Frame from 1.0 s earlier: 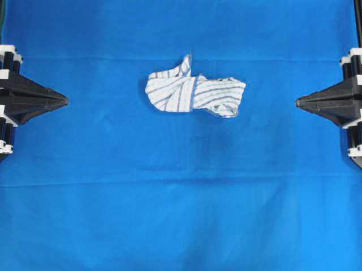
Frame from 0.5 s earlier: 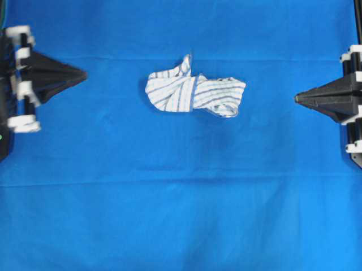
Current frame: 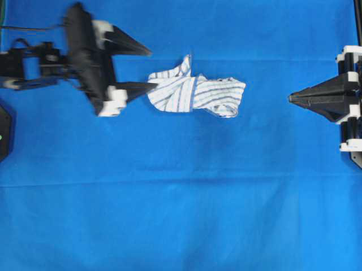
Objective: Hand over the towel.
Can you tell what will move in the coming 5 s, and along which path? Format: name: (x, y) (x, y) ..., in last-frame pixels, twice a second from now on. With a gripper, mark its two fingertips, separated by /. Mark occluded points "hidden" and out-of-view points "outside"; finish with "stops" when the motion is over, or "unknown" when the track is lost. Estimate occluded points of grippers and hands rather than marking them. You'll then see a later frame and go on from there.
blue-striped white towel: (194, 92) (194, 92) (197, 92) (199, 90) (180, 99) (178, 97) (178, 99) (167, 104) (153, 97) (164, 101) (196, 96)
robot's left gripper: (153, 46)/(162, 88) (179, 82)/(187, 116) (183, 89)/(188, 109) (186, 78)/(187, 82) (165, 72)/(166, 77) (161, 73)/(161, 78) (161, 74)/(161, 79) (161, 74)/(161, 79) (161, 73)/(161, 79) (160, 69)/(161, 84) (126, 52)/(129, 101)
robot's right gripper: (286, 113)/(285, 100) (282, 115)/(281, 103) (276, 118)/(275, 106) (276, 118)/(276, 106) (276, 117)/(276, 105) (272, 116)/(271, 101) (221, 114)/(225, 68) (156, 126)/(160, 81) (141, 122)/(145, 88) (143, 113)/(145, 98) (180, 109)/(181, 94)

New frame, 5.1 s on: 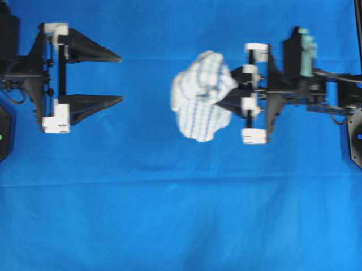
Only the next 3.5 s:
blue-striped white towel: (203, 95) (218, 92) (201, 99) (195, 107) (190, 110) (184, 112) stops
robot's left gripper: (116, 50)/(118, 101) (107, 50)/(109, 101) (108, 51)/(110, 101) (113, 53)/(115, 103) (113, 53)/(115, 103) (113, 53)/(115, 103) (113, 53)/(115, 103) (103, 55)/(105, 104)
robot's right gripper: (194, 109)/(195, 93) (208, 103)/(209, 88) (184, 106)/(187, 94) (189, 119)/(191, 108) (188, 126)/(193, 103) (187, 118)/(194, 79) (214, 111)/(217, 62) (234, 111)/(237, 62)

